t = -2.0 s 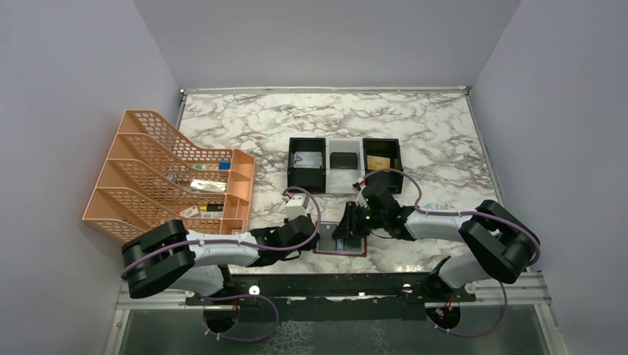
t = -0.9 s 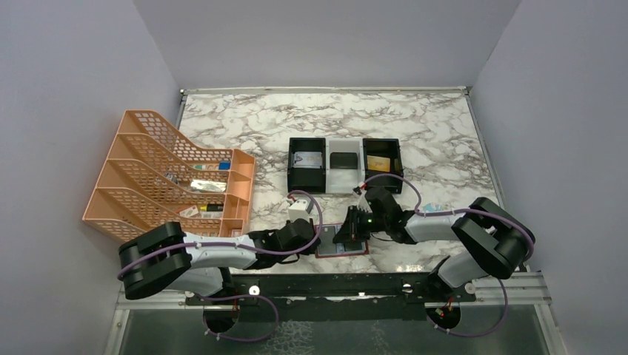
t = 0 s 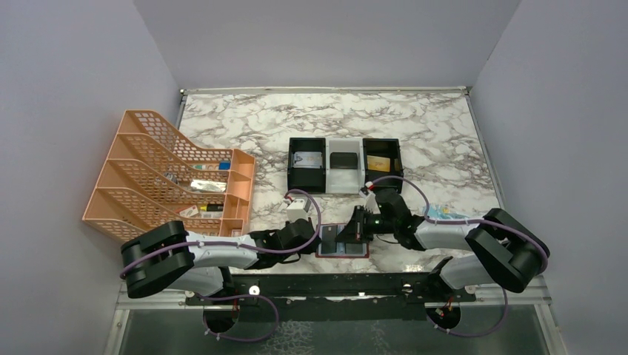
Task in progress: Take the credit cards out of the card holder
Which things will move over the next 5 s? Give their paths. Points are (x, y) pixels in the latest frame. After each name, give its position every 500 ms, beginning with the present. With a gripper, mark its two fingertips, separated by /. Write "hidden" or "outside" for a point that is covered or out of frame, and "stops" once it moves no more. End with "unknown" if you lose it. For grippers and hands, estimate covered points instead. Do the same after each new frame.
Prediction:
dark grey credit card: (354, 240) (354, 240) (352, 240) (351, 239) (350, 239) (348, 237) (344, 236) stops
robot's left gripper: (320, 242)/(320, 242) (319, 242)/(319, 242) (319, 242)/(320, 242) (316, 241)/(327, 243) (327, 243)/(332, 244) (321, 242)/(324, 243) (314, 240)/(323, 241) (319, 241)/(327, 242) (318, 244)/(320, 245) stops

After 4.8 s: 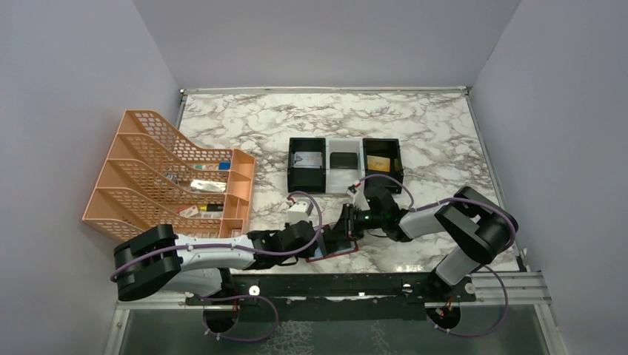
black credit card: (332, 238) (330, 238) (329, 234) (338, 227) (347, 220) (360, 198) (356, 181) (339, 172) (341, 164) stops
robot's left gripper: (315, 245)/(317, 245) (315, 245)/(316, 245) (314, 245)/(316, 245) (308, 244)/(315, 245) (313, 242)/(326, 244) (309, 240)/(324, 243) (294, 211)/(321, 215) (275, 195)/(304, 198) (268, 190)/(296, 196) stops
robot's right gripper: (327, 239)/(328, 240) (325, 242)/(325, 242) (326, 237)/(326, 237) (334, 228)/(334, 228) (347, 219)/(347, 219) (361, 198)/(361, 198) (358, 184)/(358, 184) (344, 163)/(344, 163) (349, 154)/(349, 154) (345, 155)/(345, 155) (343, 152)/(343, 152)

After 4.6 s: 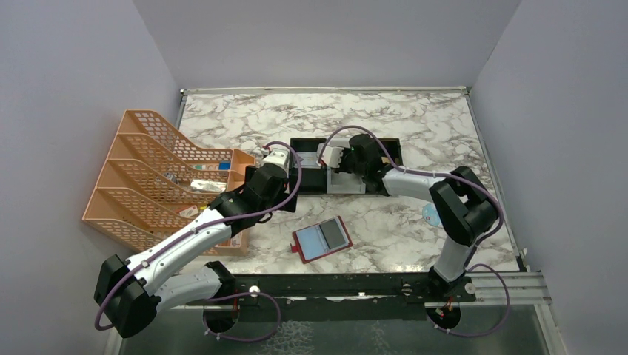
robot's left gripper: (265, 190)/(293, 196) (263, 190)/(292, 196) (263, 190)/(292, 196) (263, 190)/(292, 196) (263, 190)/(292, 196) (263, 190)/(292, 196) (275, 195)/(303, 200) (305, 222)/(325, 220) (317, 237)/(330, 233) stops
robot's right gripper: (345, 153)/(345, 153) (343, 153)/(343, 152) (343, 156)/(343, 153) (345, 159)/(345, 157) (345, 168)/(345, 167) (341, 145)/(343, 143) (340, 158)/(344, 156) (338, 212)/(342, 212) (339, 221)/(342, 221) (340, 230)/(342, 230) (339, 231)/(341, 231)

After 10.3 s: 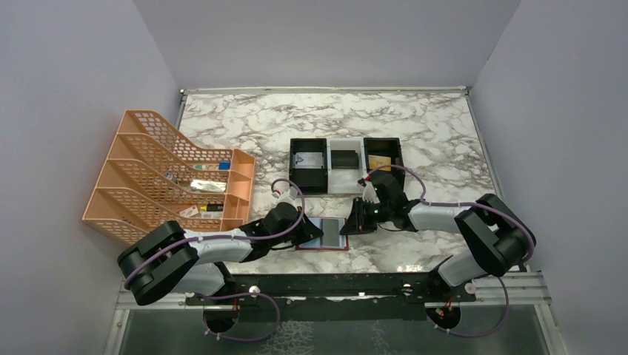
robot's right gripper: (342, 233)/(344, 233) (337, 227)/(339, 227) (334, 230)/(336, 230) (334, 229)/(336, 229) (335, 228)/(338, 228) (337, 202)/(351, 201) (340, 225)/(345, 226) (333, 224)/(343, 223) (335, 224)/(341, 223) stops

